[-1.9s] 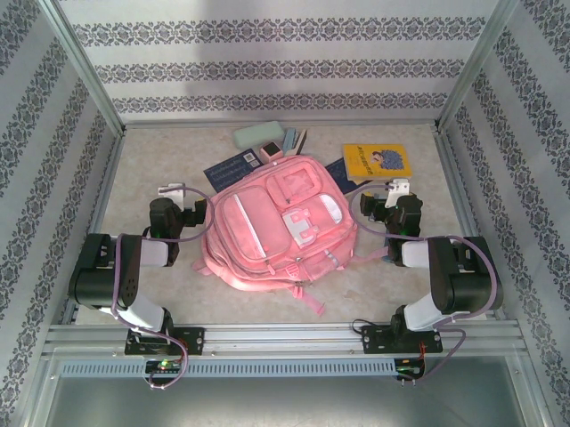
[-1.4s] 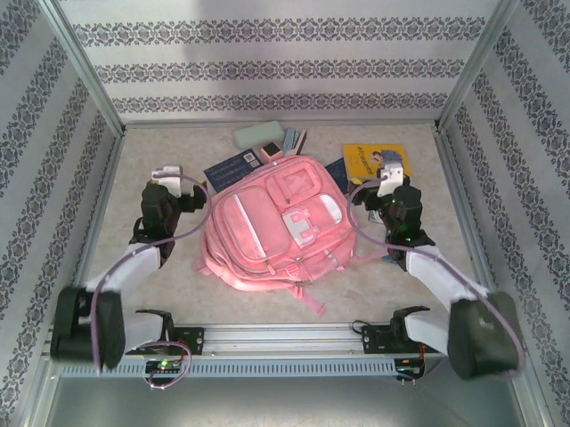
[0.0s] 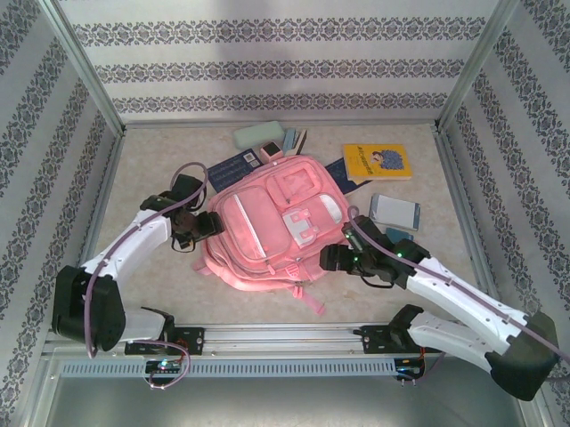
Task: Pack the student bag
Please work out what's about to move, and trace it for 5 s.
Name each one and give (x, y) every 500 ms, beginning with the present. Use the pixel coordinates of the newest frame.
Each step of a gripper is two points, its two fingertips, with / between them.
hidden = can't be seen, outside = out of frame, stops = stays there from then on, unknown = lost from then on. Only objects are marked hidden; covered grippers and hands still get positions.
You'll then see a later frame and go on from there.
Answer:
pink backpack: (277, 223) (277, 223) (277, 223) (276, 224) (274, 225) (271, 222) (267, 218) (263, 215) stops
robot's left gripper: (197, 239)/(218, 230) (195, 238)/(218, 228) (191, 238)/(213, 229) (192, 238)/(213, 230) (194, 238)/(215, 231) (201, 237)/(217, 233) (216, 265)/(229, 265) (238, 275)/(254, 279) (247, 269)/(262, 272) (252, 266)/(264, 269) (257, 266)/(260, 267)
robot's right gripper: (325, 259)/(349, 262) (281, 254)/(302, 243) (247, 253)/(259, 245) (246, 249)/(255, 244) (247, 249)/(252, 247) (242, 236)/(243, 236) (238, 210)/(239, 211) (241, 199)/(241, 199) (240, 192)/(241, 192) stops

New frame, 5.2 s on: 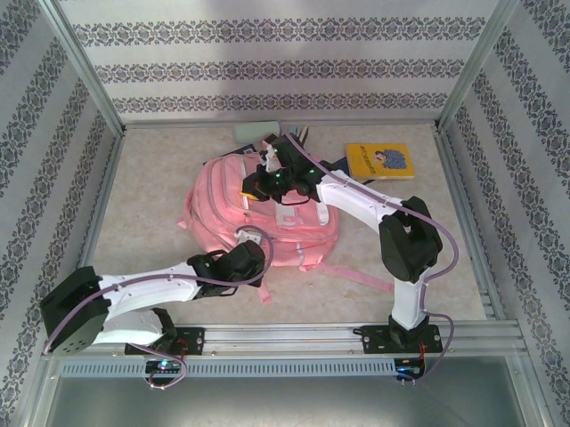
pink backpack: (261, 212) (266, 217) (267, 217) (271, 215) (275, 214) (277, 214) (279, 213) (282, 213) stops
robot's left gripper: (258, 264)/(260, 265) (260, 274)/(262, 274) (265, 275)/(266, 276) (276, 270)/(277, 271) (284, 270)/(285, 271) (288, 270)/(290, 271) (288, 270)/(290, 270) (279, 268)/(280, 268) (268, 273)/(268, 273) (286, 267)/(295, 271) (285, 266)/(299, 270)
robot's right gripper: (242, 191)/(243, 192) (265, 187)/(281, 193) (307, 232)/(319, 239) (298, 246)/(310, 260) (317, 240)/(326, 257) (308, 250)/(316, 266) (309, 251)/(310, 252) (318, 249)/(319, 250) (322, 248)/(323, 249) (320, 249)/(321, 250) (319, 243)/(320, 244)

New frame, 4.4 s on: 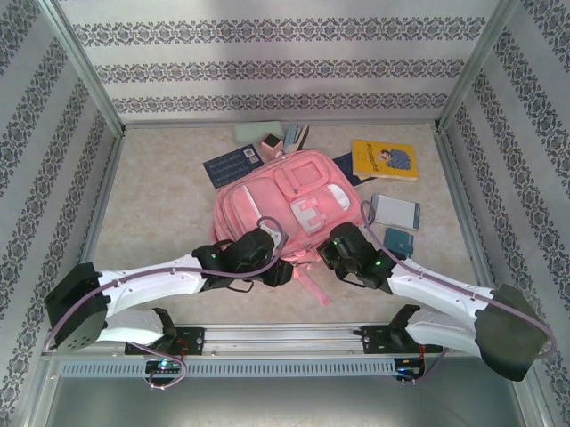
robot's left gripper: (282, 269)/(291, 272) (286, 267)/(299, 270) (286, 267)/(298, 271) (287, 270)/(290, 271) (285, 269)/(290, 271) (284, 268)/(287, 269) (280, 270)/(281, 270) (274, 276)/(274, 276) (261, 278)/(262, 278) (255, 284)/(255, 284) (275, 284)/(276, 284)
robot's right gripper: (320, 249)/(321, 251) (320, 244)/(320, 245) (318, 244)/(318, 245) (317, 244)/(318, 245) (315, 244)/(316, 245) (314, 244)/(314, 245) (314, 244)/(315, 245) (317, 244)/(318, 246) (321, 244)/(321, 245) (327, 238)/(329, 240) (328, 224)/(346, 238)

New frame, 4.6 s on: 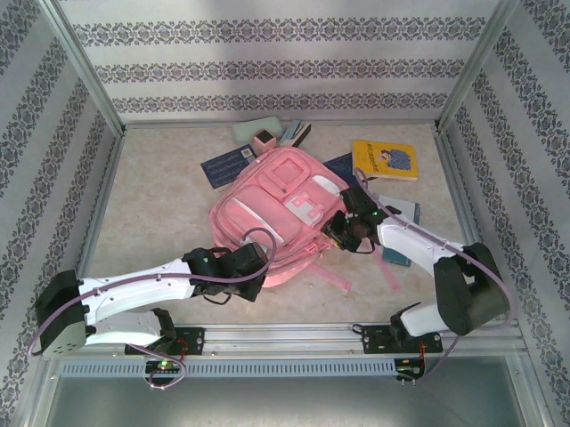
pink backpack: (283, 215) (288, 219) (293, 222) (297, 222) (304, 222) (307, 224) (312, 226) stops
thin navy notebook: (350, 169) (350, 168) (351, 167) (352, 165) (354, 160) stops
robot's left gripper: (255, 285)/(255, 285) (278, 284)/(278, 284) (294, 283)/(294, 283) (293, 282)/(293, 282) (275, 283)/(275, 283) (278, 280)/(279, 280) (300, 276)/(300, 276) (314, 282)/(315, 282) (315, 283)/(316, 283) (309, 279)/(310, 279) (301, 279)/(301, 280)
robot's right gripper: (325, 233)/(331, 239) (327, 230)/(345, 244) (318, 255)/(331, 270) (329, 260)/(329, 261) (345, 256)/(345, 257) (352, 244)/(364, 258) (335, 256)/(344, 267) (326, 262)/(334, 273) (329, 270)/(329, 271) (340, 266)/(341, 267) (343, 259)/(350, 268)

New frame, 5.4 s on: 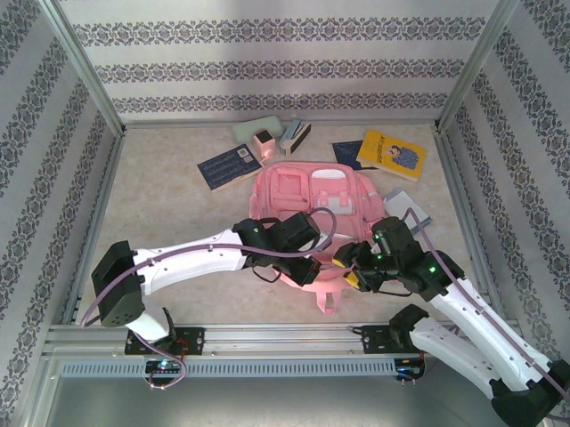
robot's left gripper: (314, 276)/(314, 276) (318, 278)/(318, 278) (317, 276)/(317, 276) (323, 275)/(324, 275) (319, 278)/(331, 286) (322, 276)/(339, 285) (319, 273)/(330, 280) (279, 271)/(293, 279) (275, 271)/(292, 280) (283, 271)/(295, 276) (290, 275)/(291, 276)
robot's right gripper: (334, 261)/(344, 275) (323, 260)/(331, 274) (323, 268)/(325, 270) (331, 267)/(332, 268) (331, 266)/(332, 267) (332, 266)/(333, 266) (333, 268)/(333, 268) (315, 264)/(316, 265) (303, 263)/(304, 264) stops

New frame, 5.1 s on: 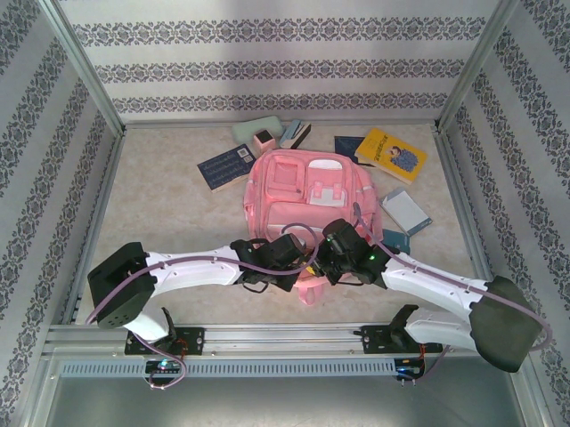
robot's left gripper: (291, 275)/(291, 275) (283, 275)/(283, 275) (268, 270)/(268, 270) (272, 269)/(272, 269) (272, 271)/(273, 271) (273, 274)/(273, 274) (276, 277)/(276, 278) (275, 278)/(280, 280) (268, 268)/(280, 275) (263, 272)/(278, 282) (265, 271)/(274, 278)
robot's right gripper: (305, 263)/(305, 264) (313, 264)/(313, 264) (327, 264)/(327, 264) (328, 253)/(341, 265) (302, 248)/(316, 240) (296, 264)/(305, 250) (301, 253)/(314, 242) (303, 256)/(316, 245) stops

